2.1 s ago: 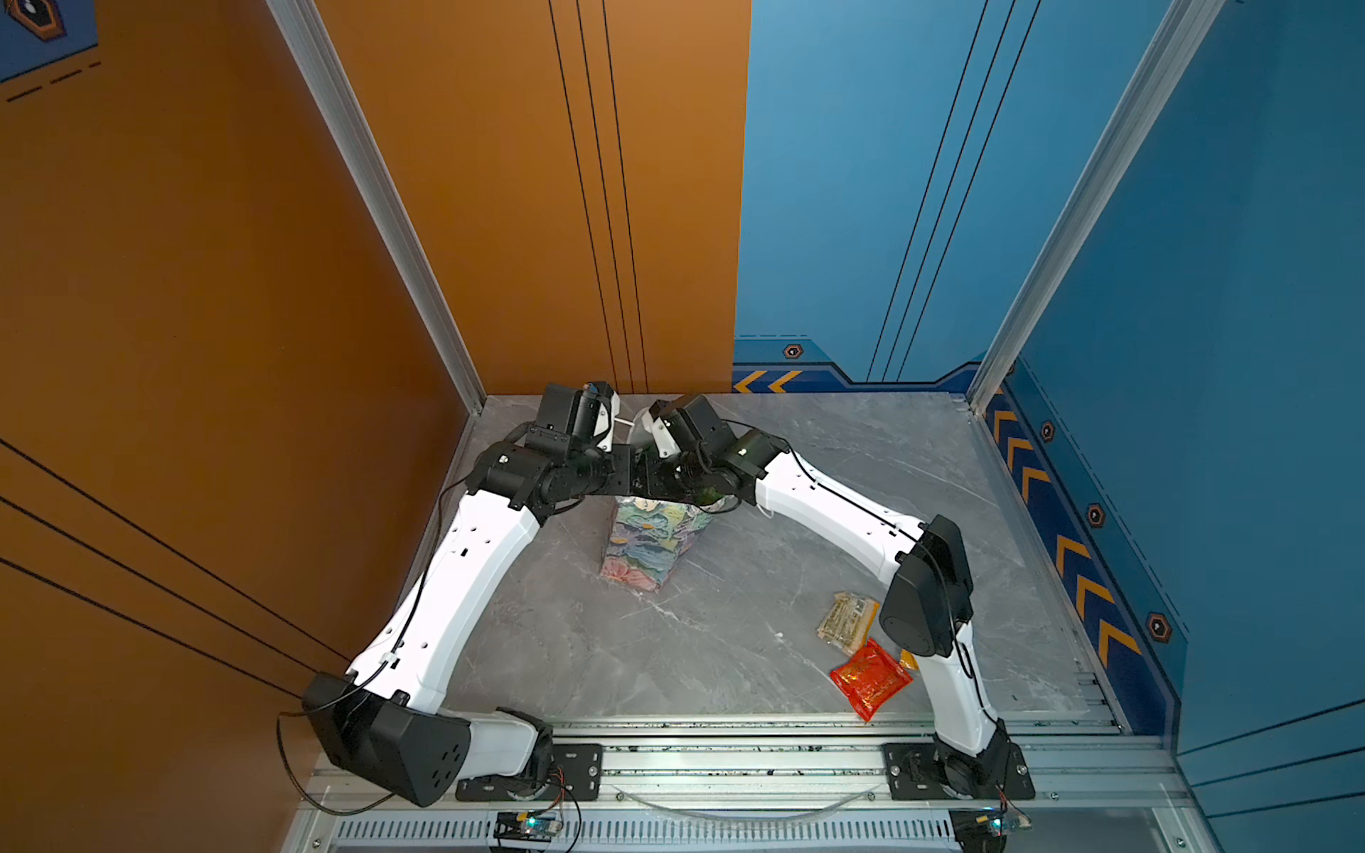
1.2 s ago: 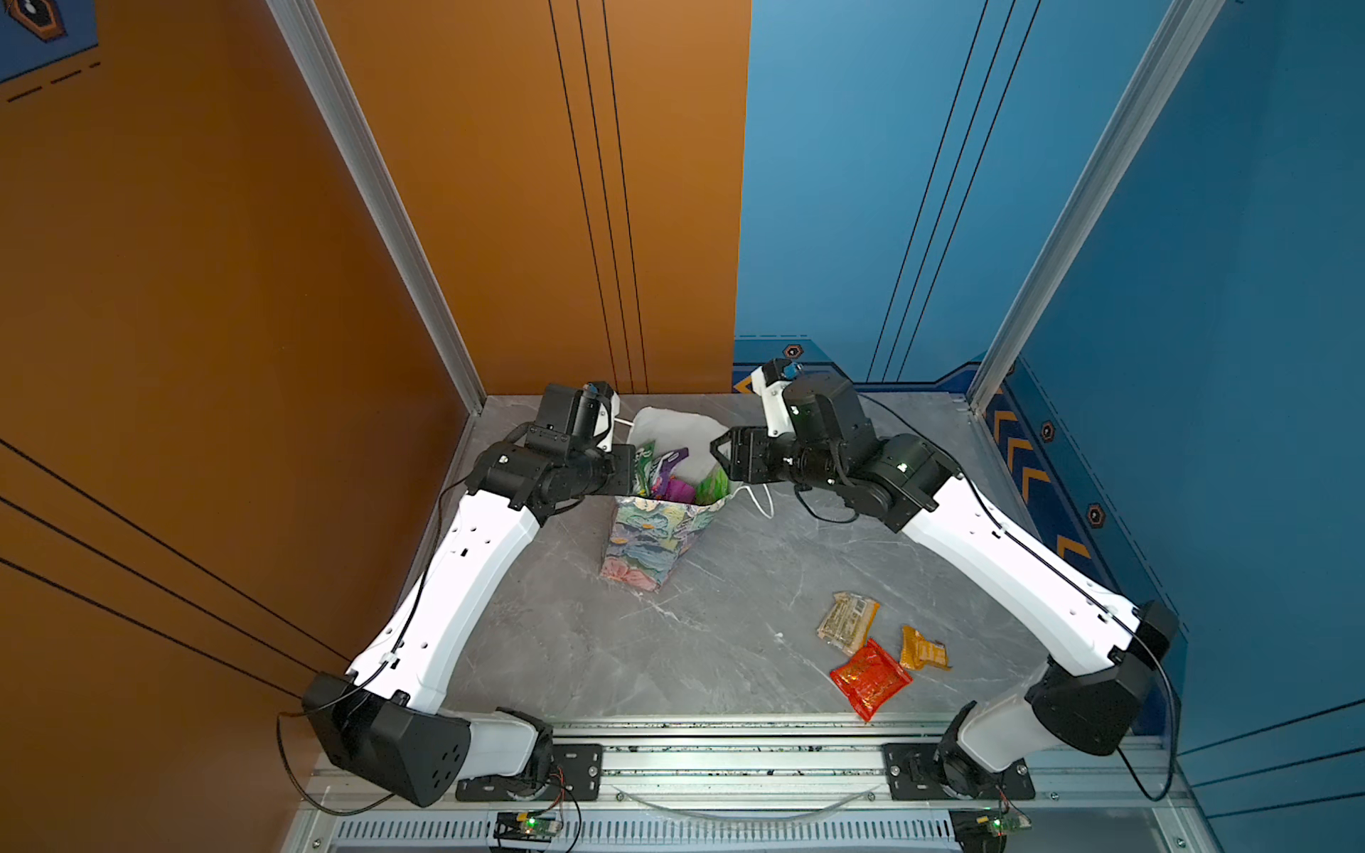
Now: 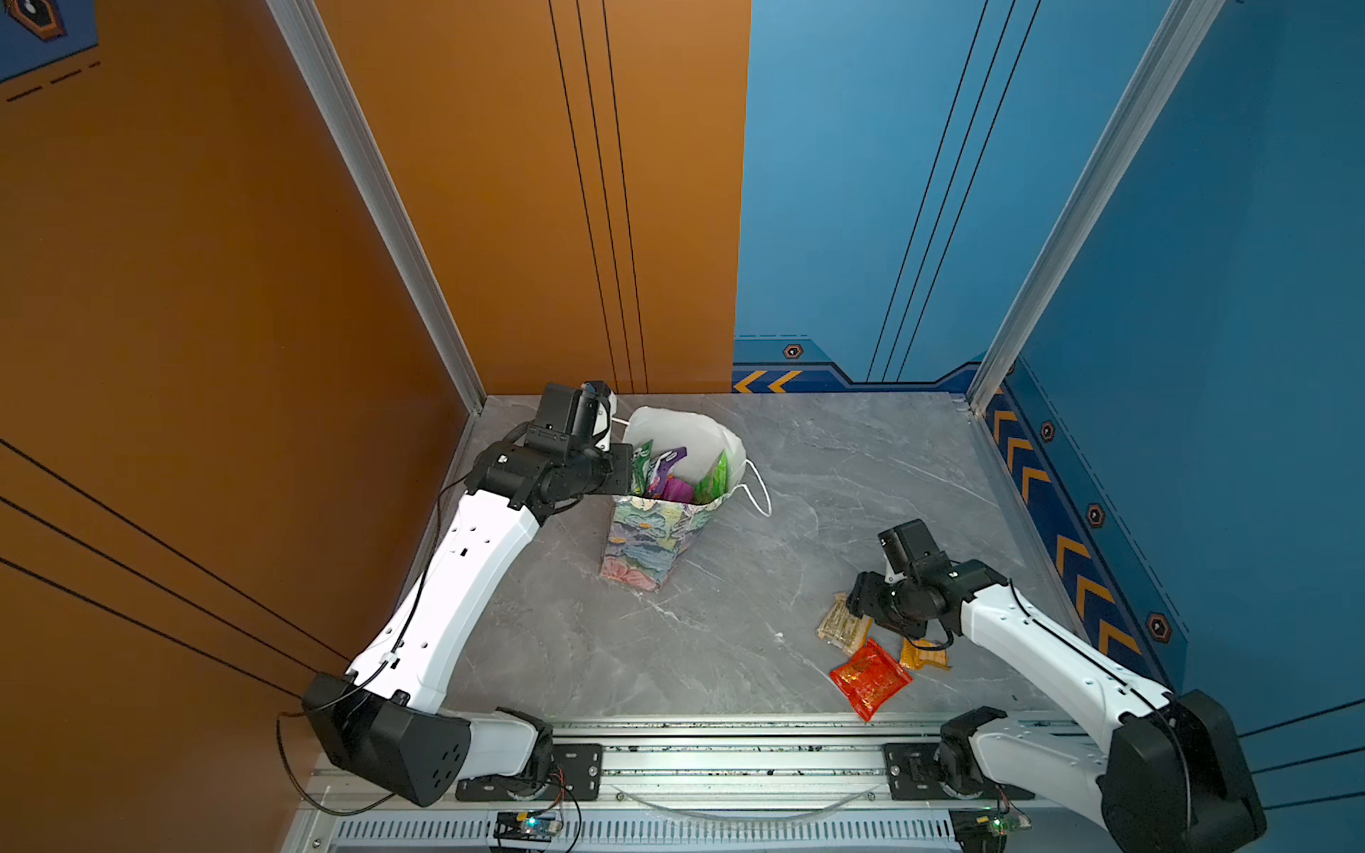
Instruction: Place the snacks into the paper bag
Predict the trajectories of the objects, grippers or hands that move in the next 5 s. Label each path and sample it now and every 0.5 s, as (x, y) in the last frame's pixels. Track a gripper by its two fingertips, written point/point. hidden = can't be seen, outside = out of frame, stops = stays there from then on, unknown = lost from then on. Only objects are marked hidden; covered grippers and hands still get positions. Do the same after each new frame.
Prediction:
tan snack packet: (847, 621) (844, 617) (840, 612) (837, 597) (836, 531) (800, 455) (744, 422) (685, 433) (668, 450) (661, 458) (675, 474)
robot's right gripper: (848, 604)/(882, 618) (849, 612)/(866, 621) (846, 607)/(848, 608) (847, 596)/(849, 597) (847, 535)/(849, 536) (823, 432)/(825, 433) (756, 416)/(758, 416) (697, 428)/(699, 428) (676, 443)/(678, 443) (671, 451)/(676, 451) (664, 453)/(679, 451)

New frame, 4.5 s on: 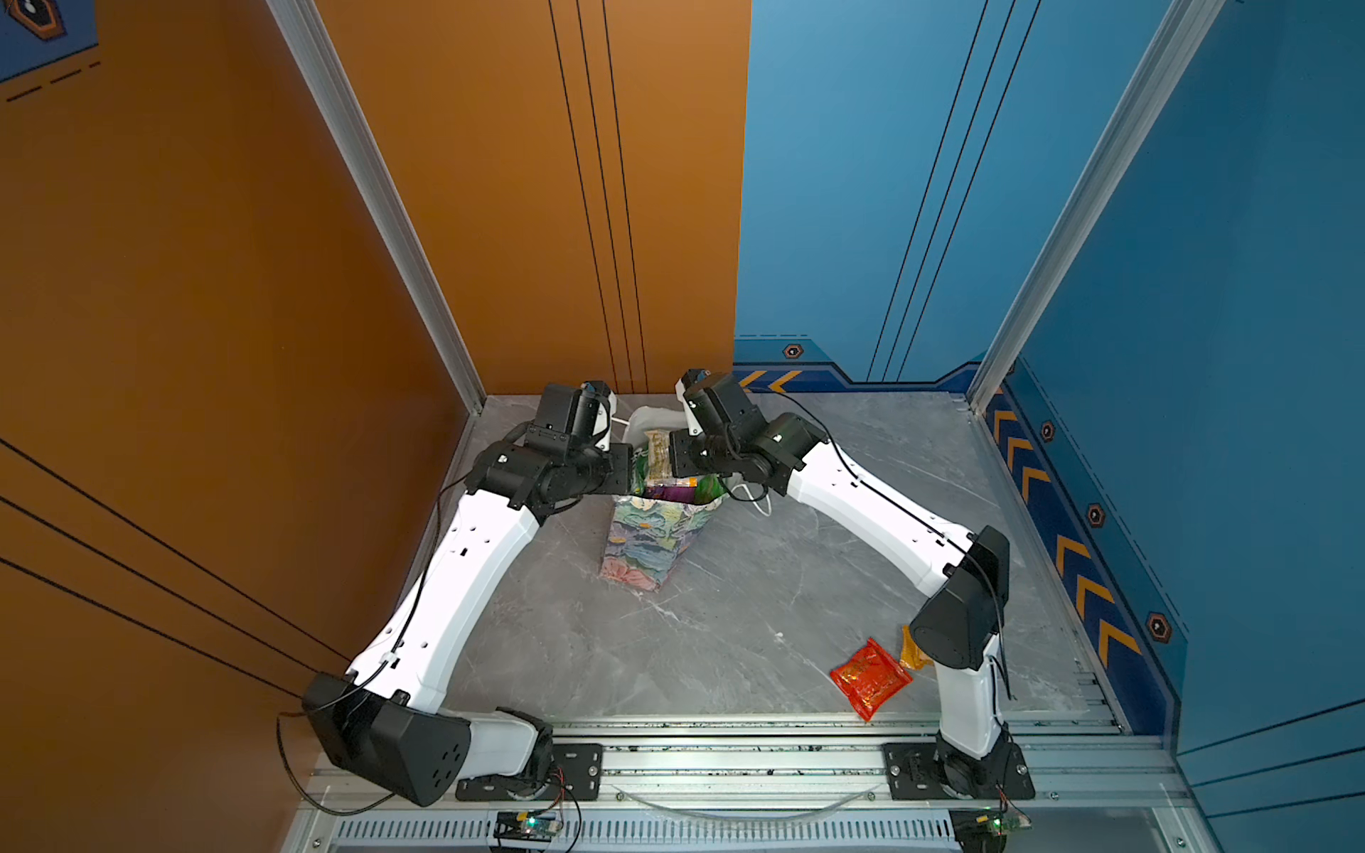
colorful paper bag: (670, 495) (670, 495) (670, 495) (670, 495) (668, 495) (670, 497) (722, 510) (764, 521) stops
tan snack packet: (661, 458) (675, 474) (689, 490) (689, 490) (687, 490) (689, 497) (739, 509) (779, 517) stops
robot's left gripper: (622, 467)/(623, 467) (622, 467)/(623, 467) (622, 467)/(623, 467) (622, 467)/(623, 467) (622, 467)/(623, 467) (637, 473)/(638, 473) (698, 484)/(700, 484) (734, 502)/(735, 502) (733, 499)/(734, 500) (720, 489)/(721, 490) (717, 487)/(718, 487)
robot's right gripper: (671, 451)/(676, 451) (664, 453)/(679, 451) (682, 449)/(706, 445) (724, 461)/(754, 459) (724, 472)/(745, 471) (727, 469)/(728, 468) (768, 456)/(770, 456) (787, 471)/(797, 472) (819, 459)/(853, 464) (900, 509)/(937, 525) (879, 616)/(923, 637)

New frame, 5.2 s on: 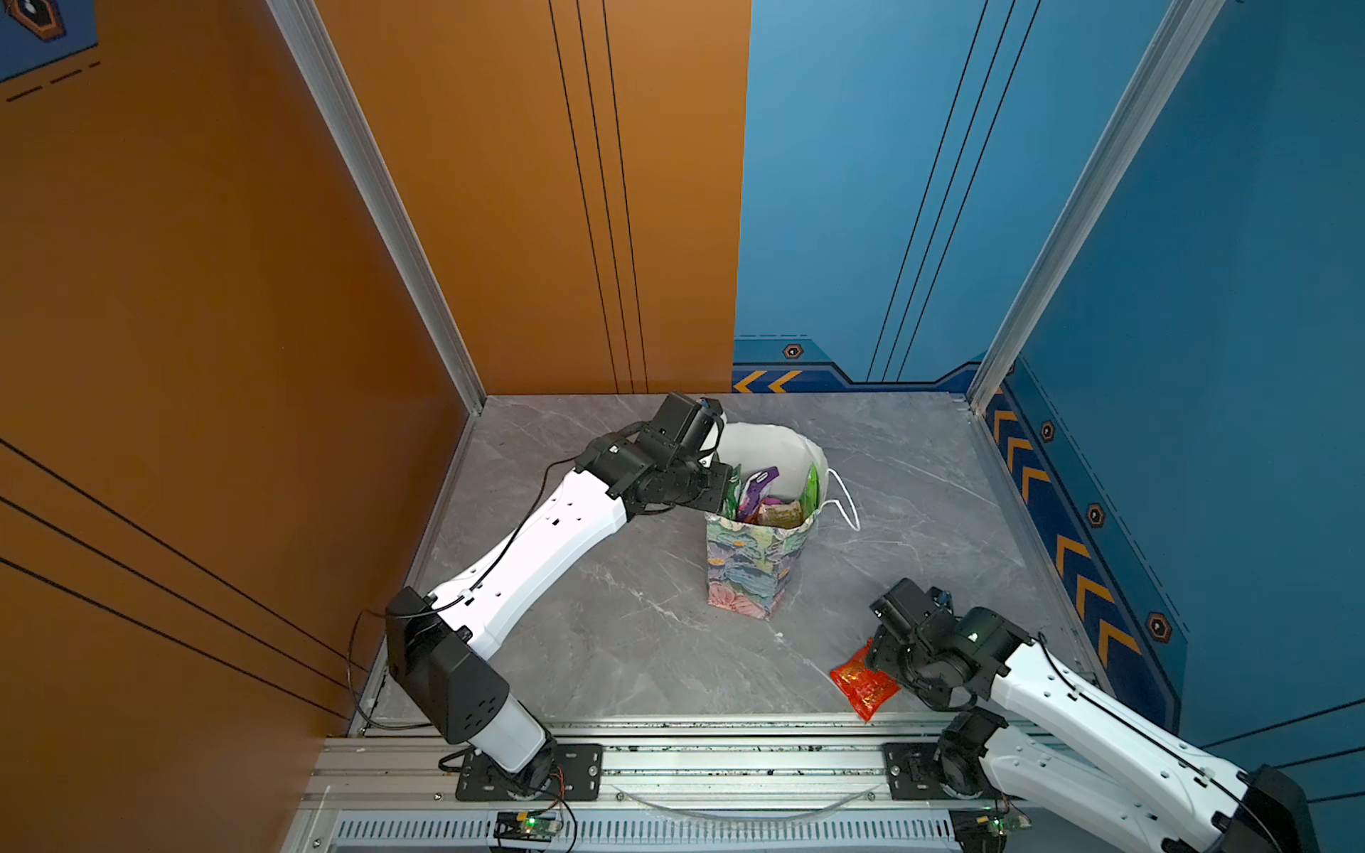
red snack packet: (870, 678) (868, 678) (866, 667) (861, 659) (860, 656) (860, 649) (895, 578) (930, 475) (852, 431) (789, 437) (759, 473)
robot's right gripper: (872, 658)/(915, 683) (861, 688)/(893, 720) (861, 673)/(882, 693) (854, 661)/(878, 684) (855, 665)/(869, 676) (861, 655)/(863, 657) (892, 581)/(894, 583) (935, 481)/(937, 482) (865, 432)/(867, 433) (793, 449)/(795, 449) (768, 481)/(770, 481)

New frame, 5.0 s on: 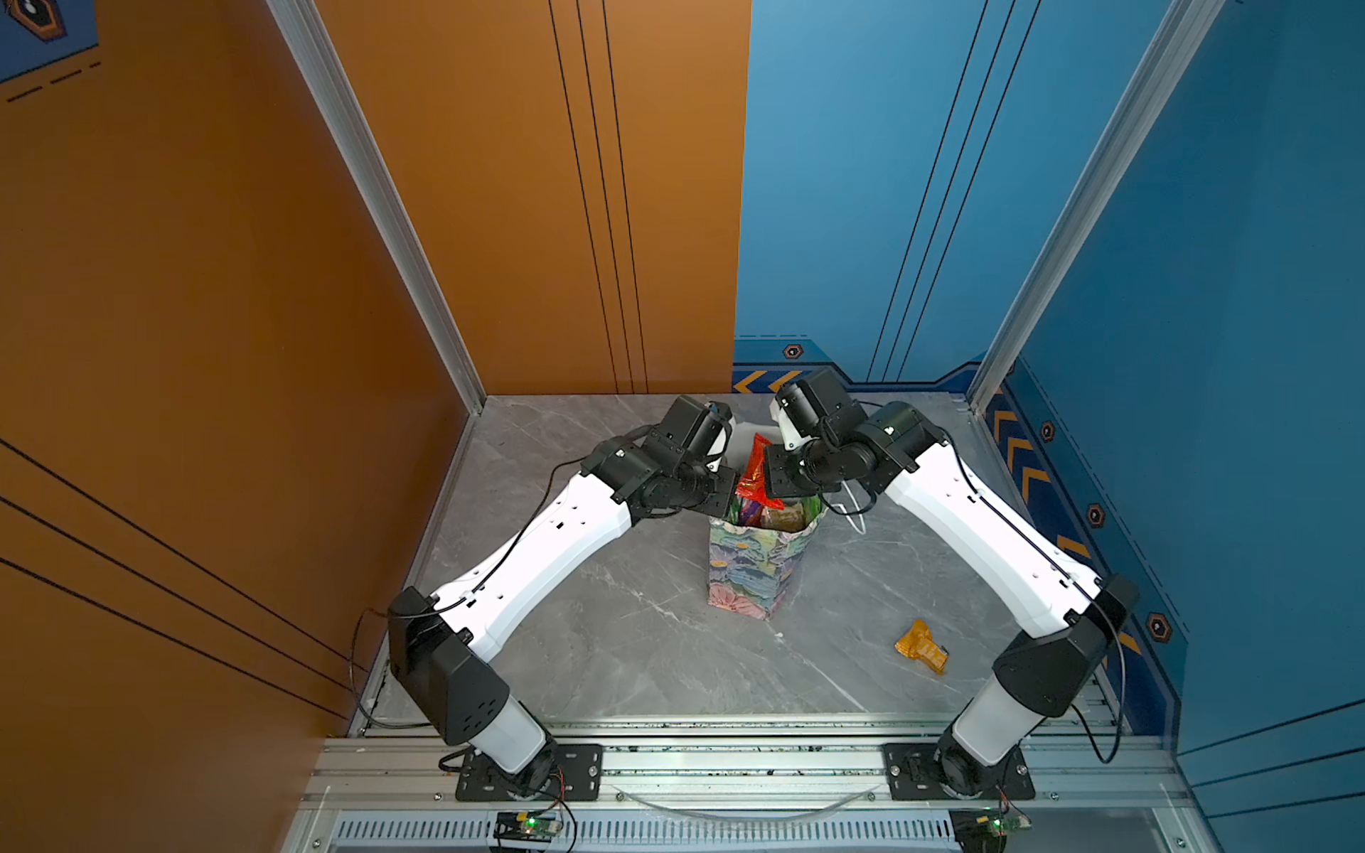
red snack packet: (759, 473) (753, 493) (764, 518) stops
small orange snack packet: (921, 646) (921, 646) (921, 646) (921, 646) (921, 646) (921, 646) (920, 646) (911, 639) (900, 628) (892, 622) (885, 618)
robot's right gripper: (768, 481)/(770, 481) (761, 496)/(766, 496) (763, 488)/(782, 485) (856, 455)/(889, 457) (919, 528)/(958, 543) (921, 615)/(960, 647) (919, 636)/(952, 671) (912, 636)/(938, 664) (903, 625)/(923, 645) (896, 620)/(914, 639) (891, 615)/(908, 633)

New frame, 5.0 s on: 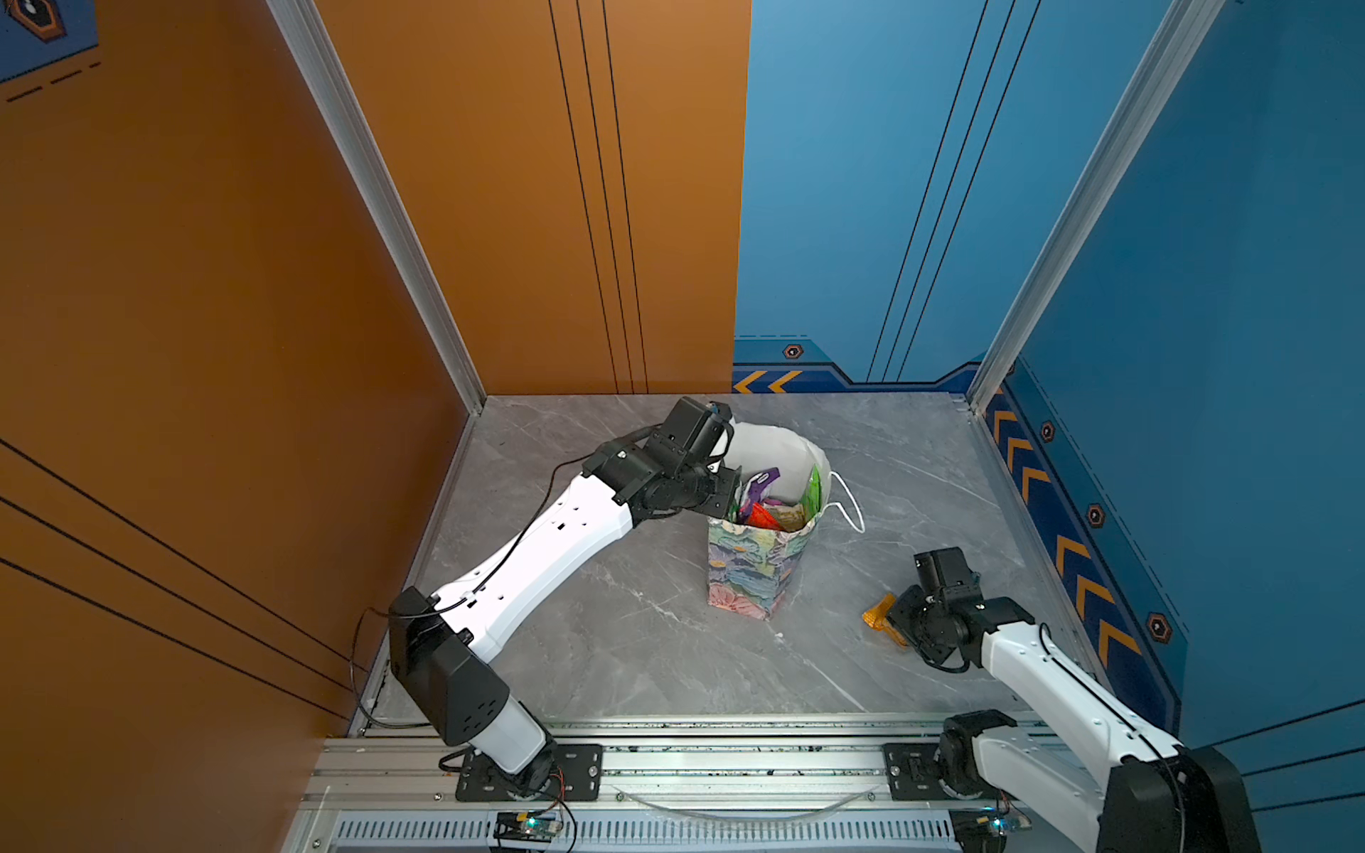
small orange snack packet: (885, 618) (889, 567) (891, 501) (842, 495) (793, 488) (744, 482) (750, 505) (790, 516) (791, 516) (791, 516) (778, 507)
robot's right gripper: (891, 615)/(908, 633) (895, 565)/(912, 582) (901, 501)/(918, 517) (876, 436)/(895, 450) (799, 450)/(822, 455) (753, 474)/(778, 473) (748, 478)/(779, 476) (762, 474)/(799, 472) (816, 467)/(854, 471) (813, 488)/(837, 490) (801, 487)/(803, 487)

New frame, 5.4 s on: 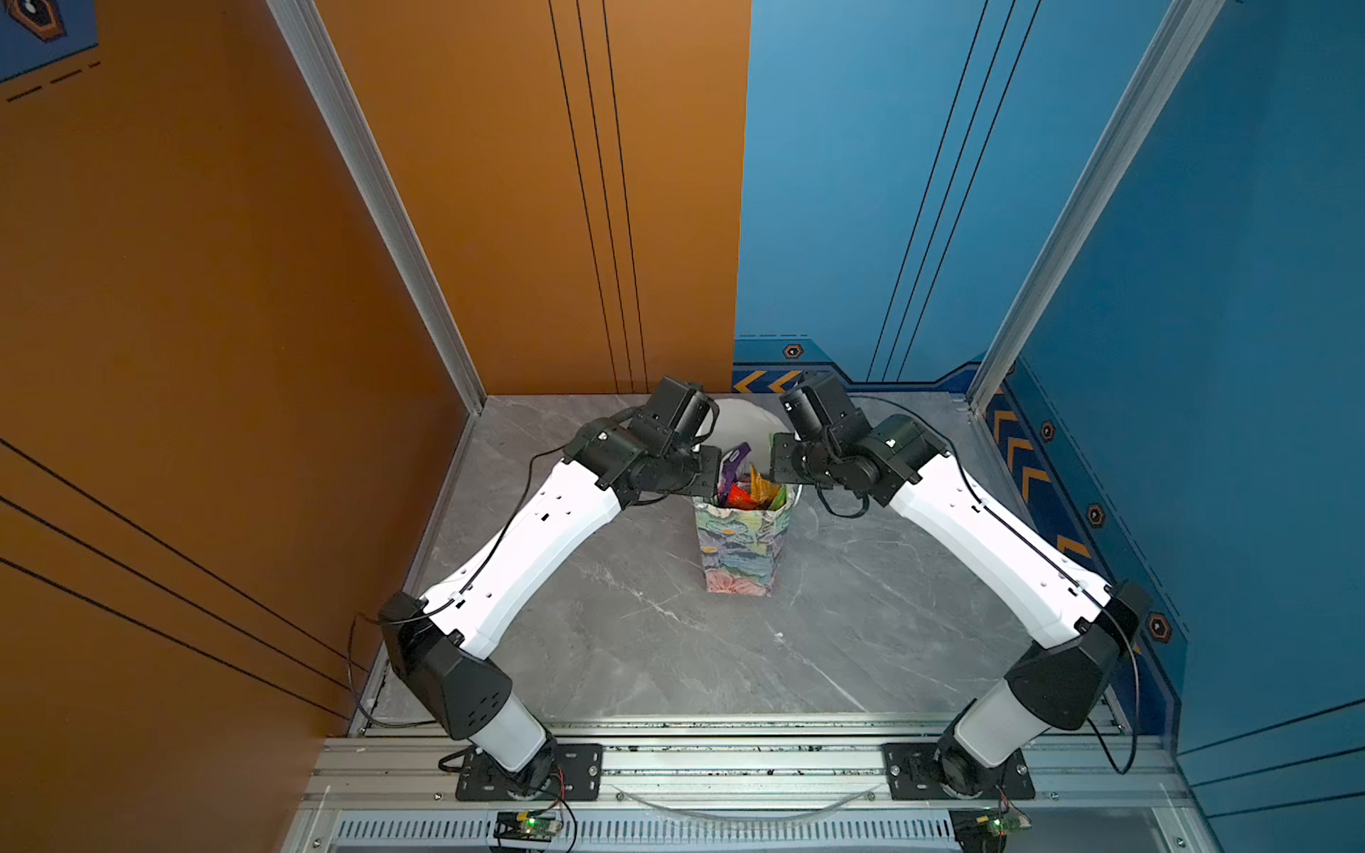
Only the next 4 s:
robot's left gripper: (704, 474)/(705, 474) (715, 467)/(733, 467) (698, 453)/(751, 451) (642, 426)/(704, 423) (533, 484)/(589, 461) (518, 515)/(575, 504) (541, 525)/(594, 526) (528, 517)/(579, 516) (533, 516)/(585, 514)
robot's right gripper: (785, 458)/(786, 458) (786, 443)/(792, 445) (776, 420)/(820, 434) (836, 406)/(890, 424) (928, 450)/(988, 472) (936, 499)/(996, 521) (908, 508)/(965, 523) (883, 512)/(938, 517) (896, 508)/(950, 518)

